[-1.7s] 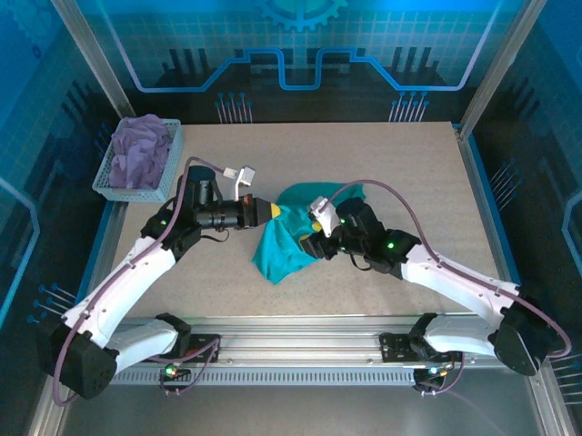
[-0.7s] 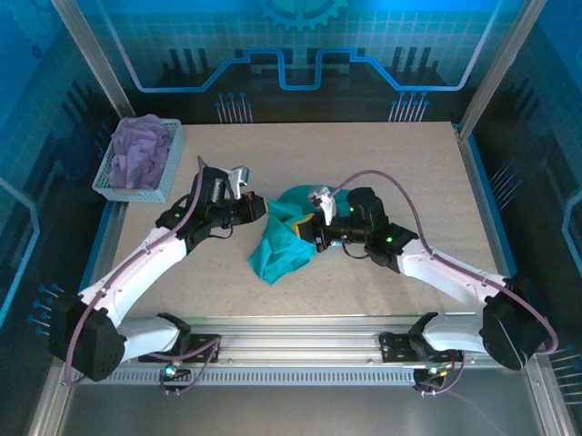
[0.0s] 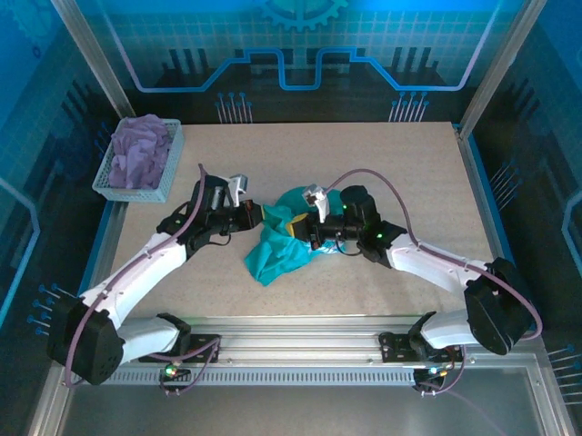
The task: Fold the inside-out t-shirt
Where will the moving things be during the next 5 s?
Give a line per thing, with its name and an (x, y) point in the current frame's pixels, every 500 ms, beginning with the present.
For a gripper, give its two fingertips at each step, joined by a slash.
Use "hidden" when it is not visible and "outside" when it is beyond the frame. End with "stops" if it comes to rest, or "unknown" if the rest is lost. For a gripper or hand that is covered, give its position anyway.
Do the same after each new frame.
robot's left gripper: (262, 213)/(262, 213) (250, 216)/(263, 214) (263, 225)/(278, 221) (283, 218)/(283, 218) (279, 212)/(279, 212) (279, 213)/(279, 213) (279, 214)/(279, 214) (278, 216)/(278, 216) (273, 214)/(279, 220) (275, 229)/(281, 234) (266, 214)/(267, 214)
robot's right gripper: (288, 225)/(288, 225) (286, 221)/(286, 221) (289, 221)/(289, 221) (293, 220)/(293, 220) (300, 229)/(308, 223) (303, 225)/(309, 216) (289, 223)/(293, 215) (291, 216)/(291, 216) (296, 215)/(296, 215) (299, 208)/(299, 208) (314, 214)/(314, 214)

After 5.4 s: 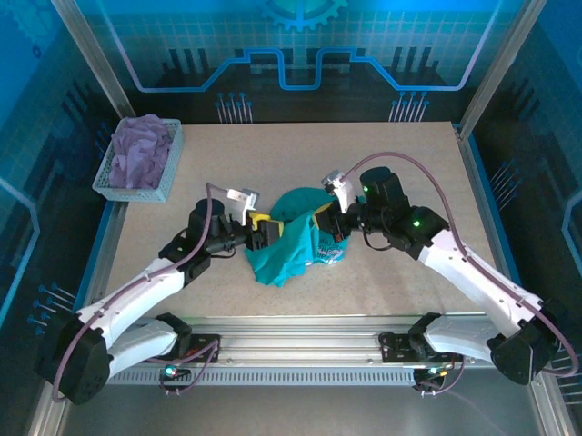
robot's left gripper: (270, 218)/(282, 225) (291, 237)/(296, 240) (276, 211)/(276, 211) (253, 211)/(272, 213) (272, 224)/(287, 229) (287, 226)/(297, 228) (286, 226)/(286, 226) (277, 220)/(277, 220) (272, 219)/(272, 219) (251, 226)/(263, 228) (273, 229)/(280, 233)
robot's right gripper: (314, 216)/(314, 216) (316, 214)/(316, 214) (327, 215)/(327, 215) (305, 219)/(305, 219) (287, 217)/(287, 217) (285, 213)/(285, 213) (290, 211)/(292, 210) (305, 229)/(314, 225) (297, 222)/(297, 222) (299, 207)/(299, 207) (298, 208)/(298, 208)

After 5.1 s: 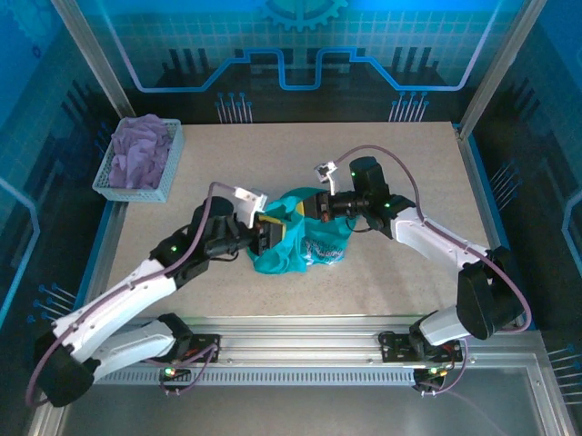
robot's left gripper: (279, 224)/(285, 227) (282, 207)/(292, 211) (294, 208)/(295, 208) (288, 208)/(288, 208) (285, 208)/(286, 208) (265, 203)/(275, 202) (268, 211)/(280, 213) (286, 208)/(287, 208) (294, 203)/(294, 203) (294, 202)/(295, 202) (281, 195)/(285, 193)
robot's right gripper: (298, 208)/(298, 208) (299, 209)/(299, 209) (307, 208)/(311, 207) (310, 225)/(321, 217) (290, 228)/(292, 226) (290, 223)/(290, 223) (294, 222)/(294, 222) (303, 219)/(306, 216) (312, 222)/(322, 215) (301, 231)/(315, 220) (297, 219)/(297, 219)

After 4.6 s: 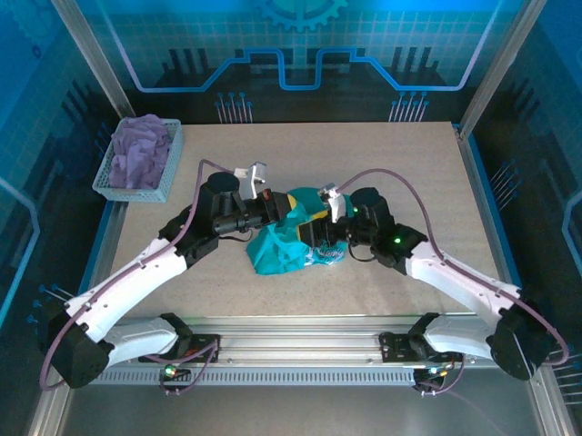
robot's left gripper: (295, 202)/(295, 202) (274, 193)/(281, 190) (275, 209)/(284, 210) (286, 223)/(292, 226) (296, 227)/(302, 229) (296, 219)/(297, 219) (299, 218)/(301, 220) (283, 209)/(292, 214) (282, 215)/(293, 216) (295, 200)/(302, 200) (299, 198)/(299, 198)
robot's right gripper: (297, 228)/(309, 220) (298, 217)/(299, 216) (301, 215)/(301, 214) (306, 210)/(306, 210) (306, 211)/(307, 210) (312, 208)/(314, 206) (304, 197)/(304, 197) (305, 194)/(305, 194) (306, 194)/(306, 194) (306, 201)/(306, 201) (310, 207)/(310, 207)

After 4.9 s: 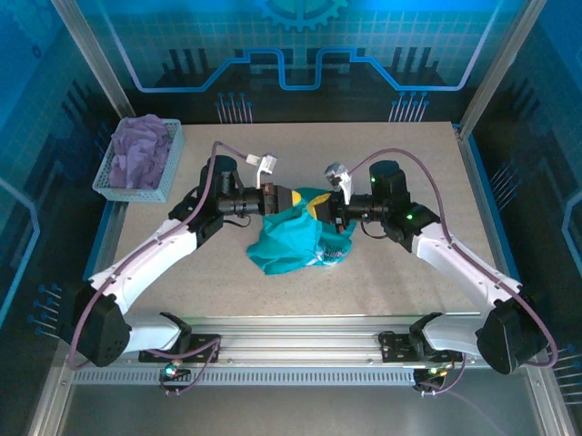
robot's left gripper: (299, 197)/(300, 197) (296, 199)/(297, 199) (292, 194)/(292, 194) (294, 194)/(294, 194) (293, 193)/(293, 193) (293, 193)/(293, 193) (278, 192)/(278, 192) (261, 194)/(273, 190) (277, 206)/(285, 208) (285, 212)/(291, 215) (289, 215)/(290, 215)
robot's right gripper: (309, 207)/(309, 207) (306, 199)/(306, 198) (318, 205)/(326, 199) (298, 226)/(308, 222) (287, 216)/(296, 216) (297, 208)/(297, 208) (299, 215)/(299, 215) (292, 212)/(292, 212) (291, 208)/(291, 208) stops

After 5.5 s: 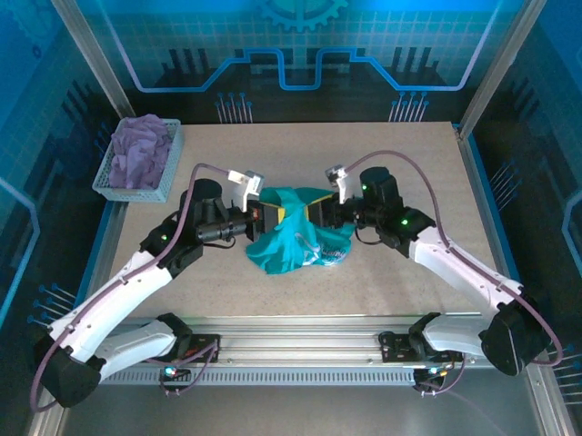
robot's left gripper: (284, 211)/(284, 211) (278, 210)/(278, 210) (261, 205)/(261, 205) (303, 230)/(303, 230) (324, 251)/(331, 258) (269, 228)/(288, 229) (287, 243)/(302, 243) (308, 232)/(312, 232) (302, 199)/(302, 199) (287, 198)/(288, 199) (281, 194)/(287, 197)
robot's right gripper: (305, 209)/(313, 205) (305, 220)/(310, 218) (333, 219)/(333, 219) (345, 213)/(358, 210) (355, 213)/(368, 212) (313, 233)/(330, 224) (320, 220)/(321, 220) (324, 215)/(324, 215) (326, 209)/(335, 205) (303, 218)/(312, 205) (290, 209)/(290, 209)

